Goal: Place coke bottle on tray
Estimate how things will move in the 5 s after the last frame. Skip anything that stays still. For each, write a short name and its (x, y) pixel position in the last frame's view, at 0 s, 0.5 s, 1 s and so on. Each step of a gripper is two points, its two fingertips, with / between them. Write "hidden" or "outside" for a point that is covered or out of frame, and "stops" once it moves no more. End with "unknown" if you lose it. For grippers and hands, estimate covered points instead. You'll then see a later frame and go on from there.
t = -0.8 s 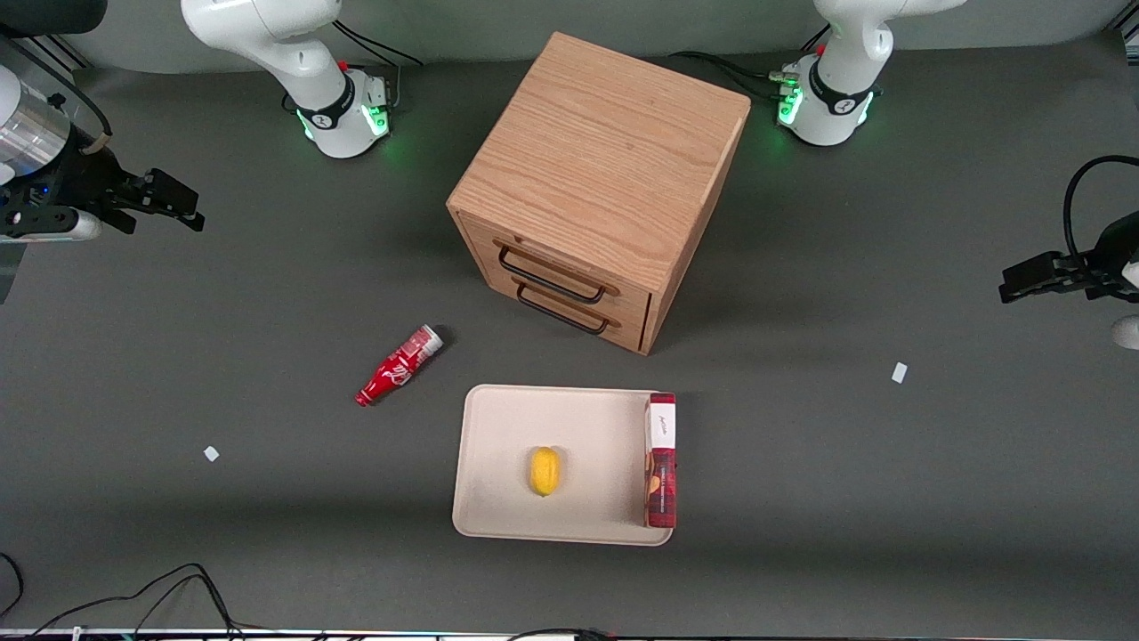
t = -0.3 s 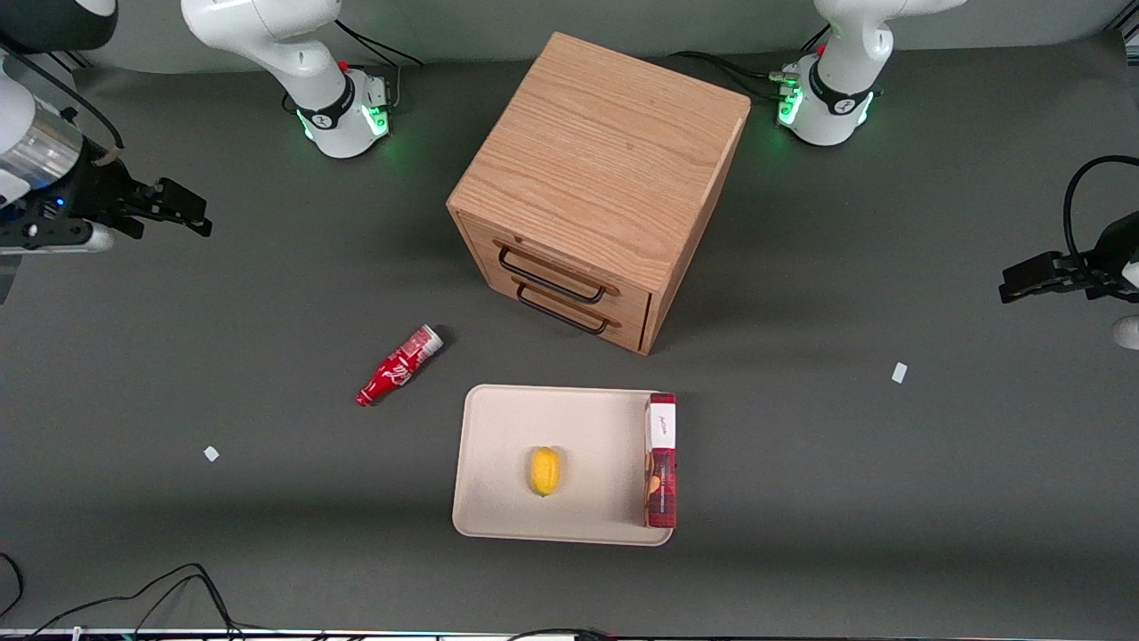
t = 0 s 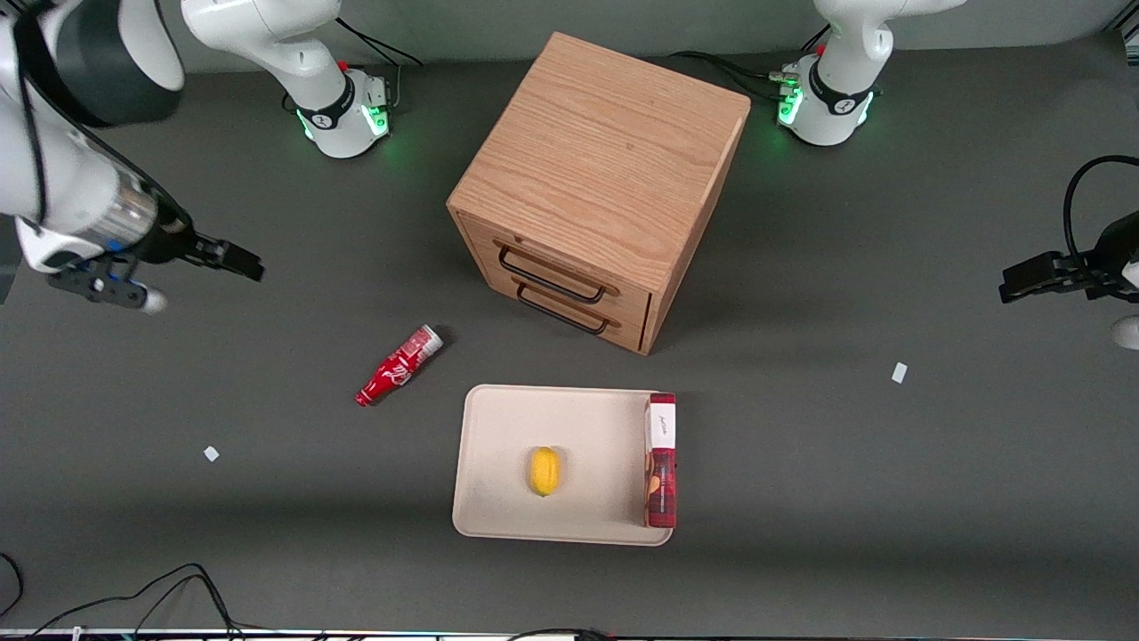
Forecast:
red coke bottle: (400, 365) (400, 365) (400, 365) (400, 365) (400, 367) (396, 369) (347, 374) (393, 412) (439, 451) (471, 474) (481, 473)
gripper: (205, 261)/(259, 274) (311, 312)/(351, 340) (357, 336)/(389, 366) (380, 356)/(409, 385) (390, 362)/(412, 383) (388, 365)/(406, 382) (331, 372)/(358, 385) (339, 413)/(375, 418) (430, 479)/(463, 474) (462, 480)/(491, 476) (459, 483)/(502, 479)

